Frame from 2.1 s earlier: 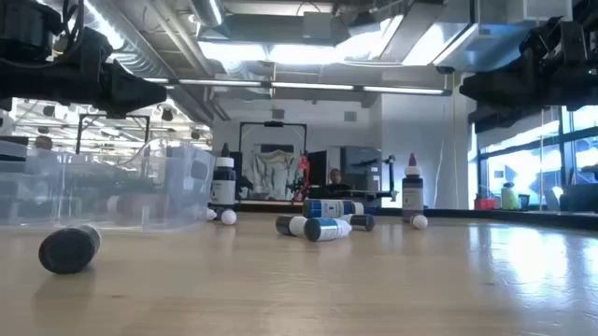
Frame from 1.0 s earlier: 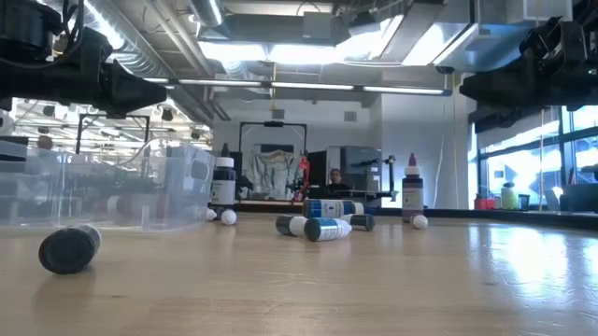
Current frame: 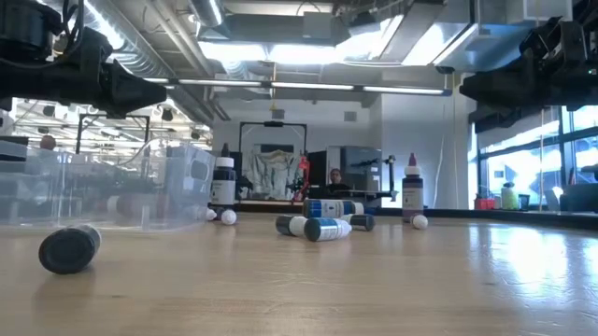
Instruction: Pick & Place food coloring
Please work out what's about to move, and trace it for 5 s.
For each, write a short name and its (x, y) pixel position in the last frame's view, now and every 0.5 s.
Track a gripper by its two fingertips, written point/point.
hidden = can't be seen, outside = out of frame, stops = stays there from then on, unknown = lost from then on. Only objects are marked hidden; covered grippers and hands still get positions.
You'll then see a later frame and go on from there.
robot's left gripper: (167, 98)/(166, 92) (167, 98)/(166, 92) (167, 98)/(166, 92) (167, 98)/(166, 92) (167, 98)/(166, 92) (167, 98)/(166, 92) (167, 98)/(166, 92) (167, 99)/(166, 92) (167, 96)/(167, 88) (167, 93)/(167, 86) (167, 93)/(167, 79)
robot's right gripper: (463, 84)/(460, 90) (463, 84)/(460, 90) (463, 84)/(460, 90) (463, 84)/(460, 90) (463, 84)/(460, 90) (463, 84)/(460, 90) (463, 83)/(460, 89) (463, 86)/(460, 93) (463, 89)/(460, 95) (463, 90)/(460, 95) (463, 74)/(460, 78)

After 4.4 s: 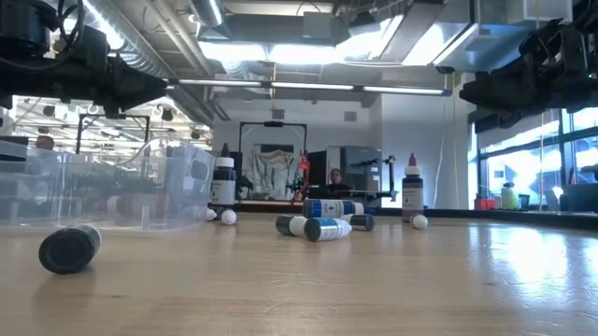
robot's left gripper: (166, 93)/(167, 86) (167, 95)/(167, 83) (166, 87)/(168, 72) (164, 135)/(169, 130) (133, 138)/(137, 137) (119, 172)/(119, 174) (121, 188)/(117, 191) (128, 191)/(122, 194) (124, 196)/(116, 199) (113, 213)/(105, 216) (113, 204)/(104, 207)
robot's right gripper: (463, 90)/(460, 95) (463, 80)/(460, 84) (465, 55)/(462, 59) (462, 61)/(461, 64) stops

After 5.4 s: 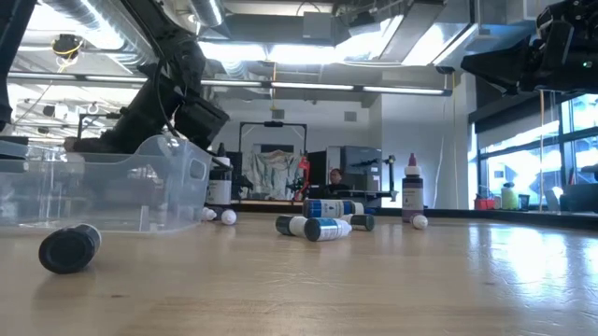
red food coloring bottle: (139, 203) (150, 194) (175, 129) hidden hidden hidden hidden hidden hidden hidden hidden
robot's left gripper: (95, 190)/(85, 195) (132, 185)/(124, 188) (157, 135)/(151, 138) (265, 60)/(261, 56) outside outside outside stops
robot's right gripper: (462, 61)/(461, 65) (462, 61)/(461, 65) (462, 61)/(461, 65) (462, 60)/(461, 64) (464, 53)/(462, 60) (456, 58)/(452, 66) (441, 43)/(436, 53) (398, 22)/(391, 37) (361, 36)/(356, 53) outside/(331, 21) outside/(322, 9)

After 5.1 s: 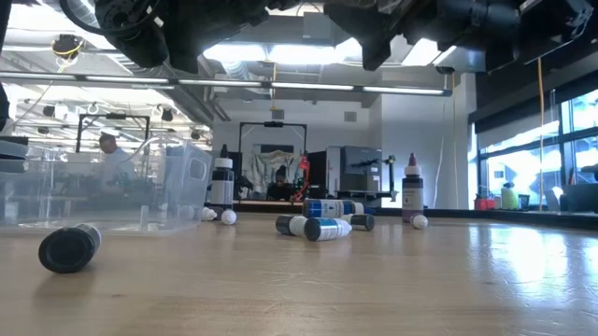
robot's right gripper: outside/(323, 7) outside outside outside outside outside outside outside outside outside outside

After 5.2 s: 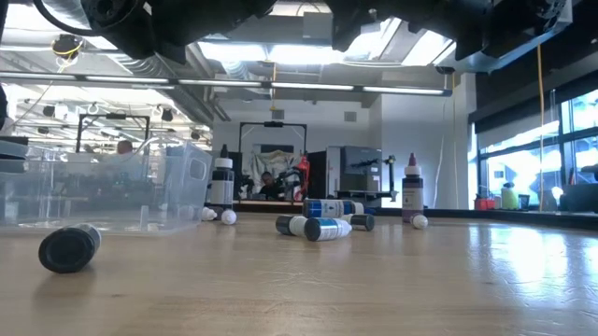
red food coloring bottle: hidden hidden hidden hidden hidden hidden (321, 4) (316, 11) (310, 18) (307, 22) (306, 25)
robot's left gripper: outside outside outside outside outside outside (338, 0)/outside outside outside (338, 2)/(325, 3) (338, 4)/(324, 5)
robot's right gripper: outside outside outside outside outside outside outside outside outside outside/(289, 12) outside/(289, 18)

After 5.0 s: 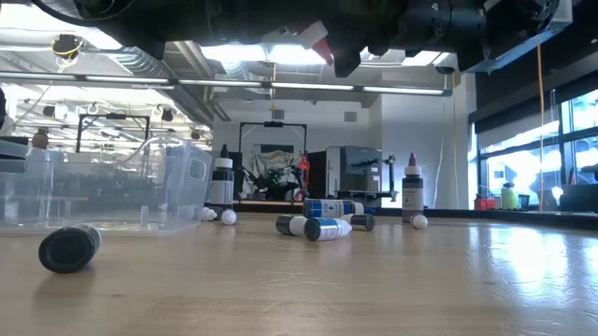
red food coloring bottle: (306, 25) (301, 50) (296, 74) (296, 95) (308, 115) (320, 152) (313, 180) (310, 187) (302, 187) (297, 188) (292, 188)
robot's left gripper: (338, 4)/(324, 5) (331, 19)/(316, 17) outside outside (270, 42)/(259, 31) (266, 52)/(255, 43) (264, 57)/(254, 49) (264, 57)/(254, 49) (264, 58)/(255, 51) (264, 59)/(256, 54) (264, 61)/(257, 56)
robot's right gripper: outside/(289, 18) (297, 21)/(290, 39) (299, 74)/(296, 85) (304, 111)/(303, 104) (323, 110)/(309, 92) (327, 160)/(309, 151) (322, 183)/(304, 176) (319, 181)/(298, 175) (313, 186)/(292, 178) (303, 184)/(282, 173) (303, 182)/(282, 174)

